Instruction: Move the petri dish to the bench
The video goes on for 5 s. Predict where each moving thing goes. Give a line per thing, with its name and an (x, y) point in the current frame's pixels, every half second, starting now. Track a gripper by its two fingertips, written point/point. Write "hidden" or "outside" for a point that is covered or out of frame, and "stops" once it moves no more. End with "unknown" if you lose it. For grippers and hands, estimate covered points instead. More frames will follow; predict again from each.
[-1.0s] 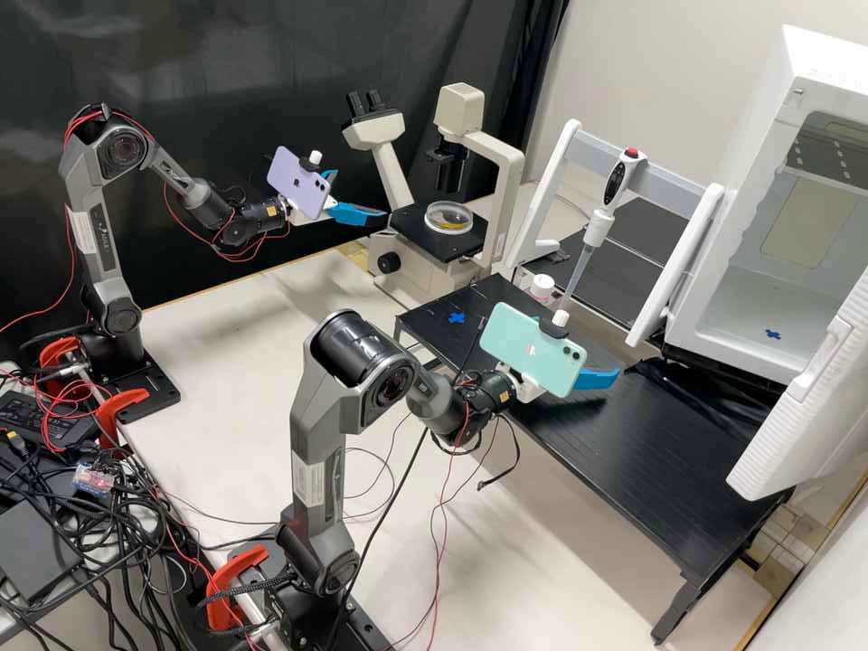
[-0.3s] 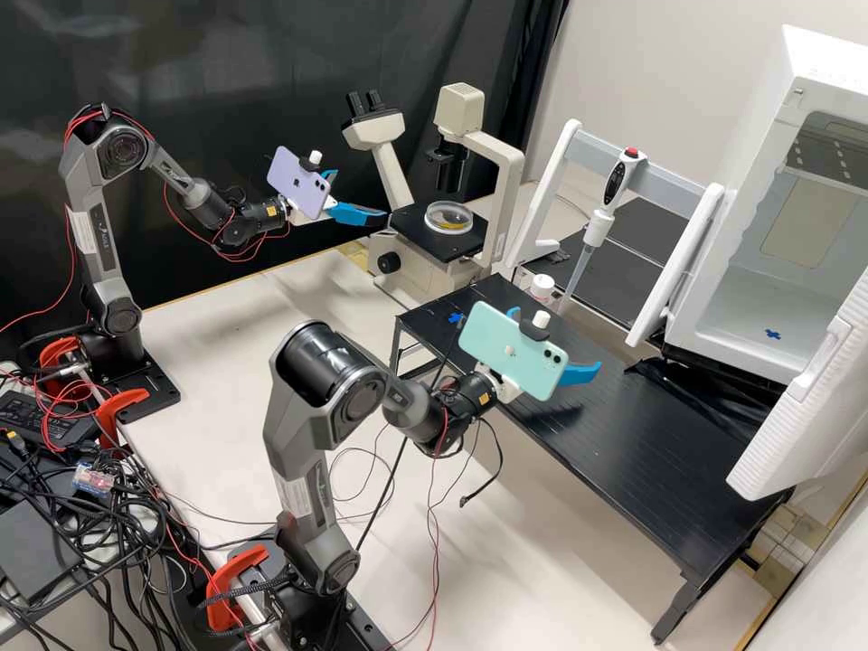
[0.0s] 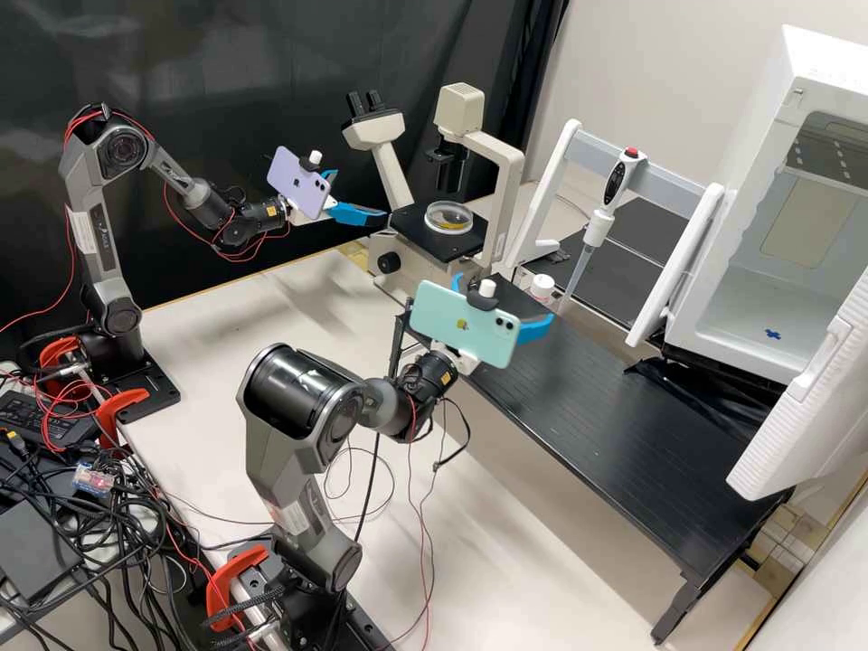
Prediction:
robot's right gripper: (552, 320)/(474, 280) (478, 239)/(396, 226) (437, 206)/(358, 202) (451, 200)/(378, 195) (472, 213)/(403, 206) (465, 224)/(422, 213) (462, 237)/(419, 226) (463, 241)/(420, 229) (464, 245)/(421, 233) (466, 250)/(423, 237) (459, 266)/(412, 253)

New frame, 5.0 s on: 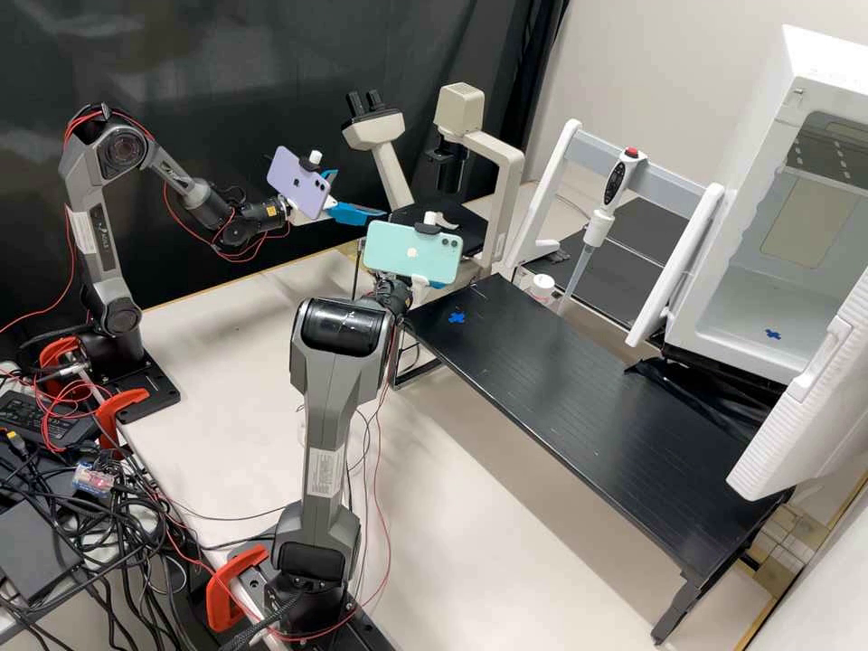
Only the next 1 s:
clear petri dish with yellow contents: hidden (454, 294) (486, 320)
robot's right gripper: (459, 266)/(412, 253) (484, 303)/(435, 286) (508, 334)/(460, 313)

